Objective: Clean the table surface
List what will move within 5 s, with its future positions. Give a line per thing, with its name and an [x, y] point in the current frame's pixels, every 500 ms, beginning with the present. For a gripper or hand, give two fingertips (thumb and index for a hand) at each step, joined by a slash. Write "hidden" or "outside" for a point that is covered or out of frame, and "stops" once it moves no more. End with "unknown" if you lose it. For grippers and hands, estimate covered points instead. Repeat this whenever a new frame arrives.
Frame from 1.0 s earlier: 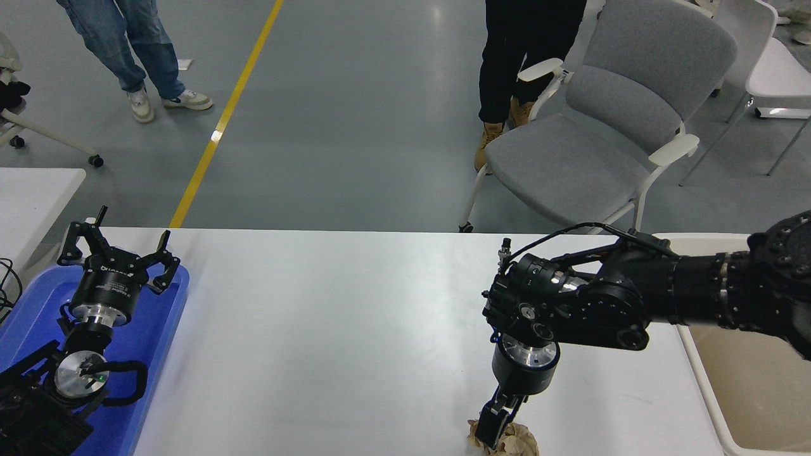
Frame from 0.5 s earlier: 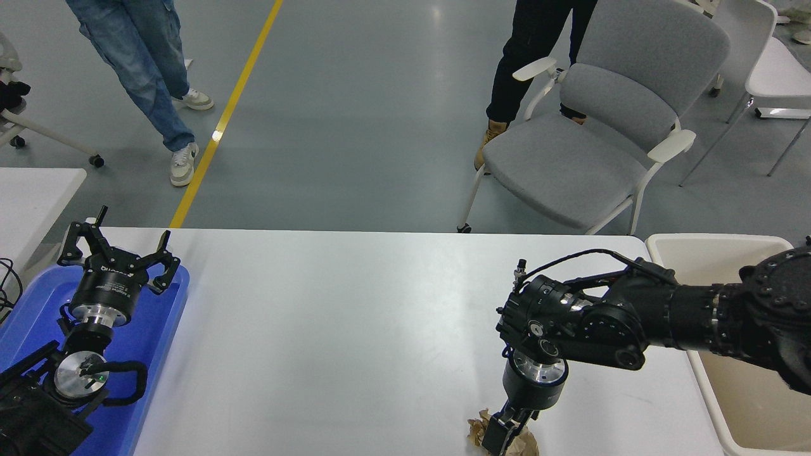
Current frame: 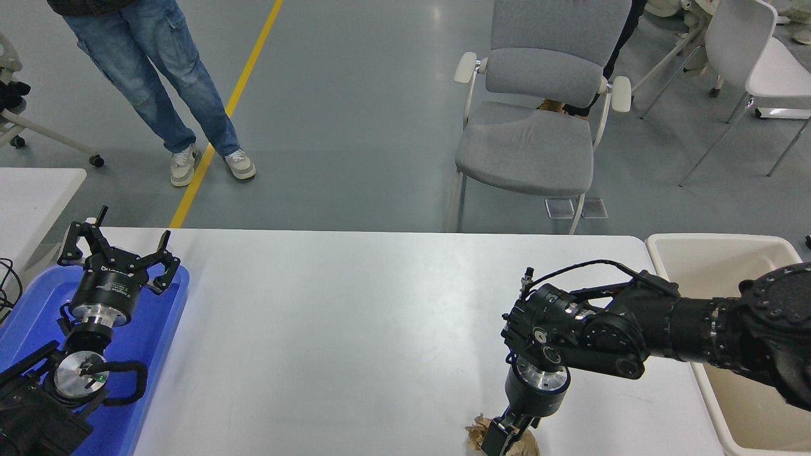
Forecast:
crumpled brown paper: [502, 442] [500, 443] [488, 437] [476, 397] [466, 329] [458, 267] [485, 194] [576, 144] [681, 159] [770, 207] hidden
grey wheeled chair: [537, 111] [514, 99] [509, 96] [509, 96] [509, 96] [509, 96] [516, 102] [525, 109] [530, 111] [543, 116] [572, 123]
yellow snack wrapper: hidden hidden [659, 1] [678, 4] hidden [699, 34] hidden hidden [564, 158] [568, 178] [579, 205]
right gripper: [490, 455]/[503, 443] [491, 454]/[501, 444] [489, 446]/[495, 438] [481, 404]/[485, 397] [470, 338]/[473, 330] [461, 277]/[464, 268] [486, 204]/[489, 197] [572, 154]/[576, 147] [672, 169]/[679, 161] [757, 215]/[767, 204] outside
left hand of person in black: outside outside outside outside outside [677, 86]/[666, 102] [581, 153]/[575, 166] [576, 140]/[571, 152] [578, 142]/[573, 156] [548, 153]/[544, 171] [548, 159]/[538, 178]
right hand of person in black: outside outside outside outside outside [748, 23]/[734, 43] outside [589, 140]/[596, 151] [581, 136]/[588, 147] [580, 167]/[586, 175] [584, 196]/[590, 204]
hand of person in jeans: outside [67, 22]/[67, 32] [75, 19]/[76, 28] [79, 17]/[82, 27] stops

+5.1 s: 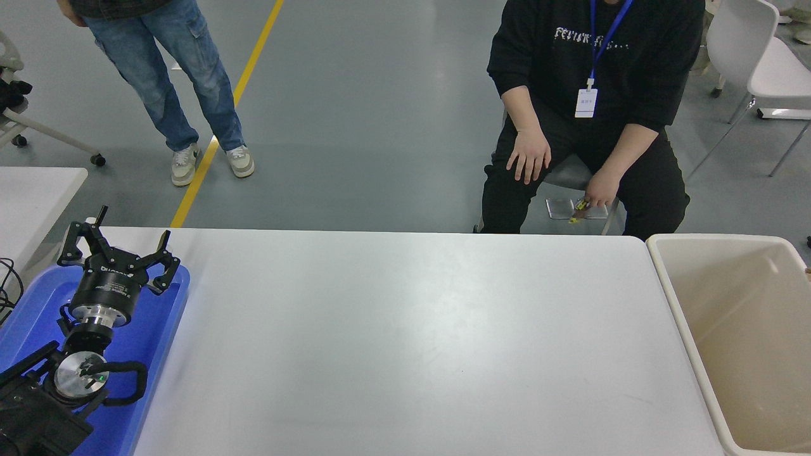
crumpled brown paper: hidden [807, 328] [791, 326] [791, 324] hidden hidden hidden hidden hidden hidden hidden
grey wheeled chair: [577, 124] [610, 124] [631, 124] [637, 124] [639, 124] [641, 124] [652, 124] [662, 124] stops
yellow snack wrapper: [580, 209] [602, 188] [616, 179] [619, 179] [619, 178] [620, 175] [640, 177] [648, 173] stops
right gripper: outside [791, 307]/[808, 322] [764, 313]/[791, 322] [762, 310]/[796, 321] [763, 299]/[804, 312] [761, 287]/[809, 298] [784, 240]/[810, 231] [768, 183]/[806, 161] [720, 114]/[786, 65] [681, 106]/[752, 68] [648, 151]/[710, 119]
left hand of person in black: [549, 160]/[537, 179] [576, 152]/[565, 166] [595, 147]/[585, 161] [597, 144]/[587, 158] [598, 145]/[588, 159] [600, 145]/[590, 159] [611, 151]/[602, 164] [625, 139]/[617, 154] [626, 122]/[619, 141] stops
right hand of person in black: [584, 200]/[590, 209] [602, 181]/[602, 193] [623, 169]/[621, 182] [626, 169]/[623, 181] [623, 170]/[619, 183] [619, 170]/[617, 184] [637, 171]/[637, 185] [644, 168]/[646, 180] [640, 165]/[645, 177] stops

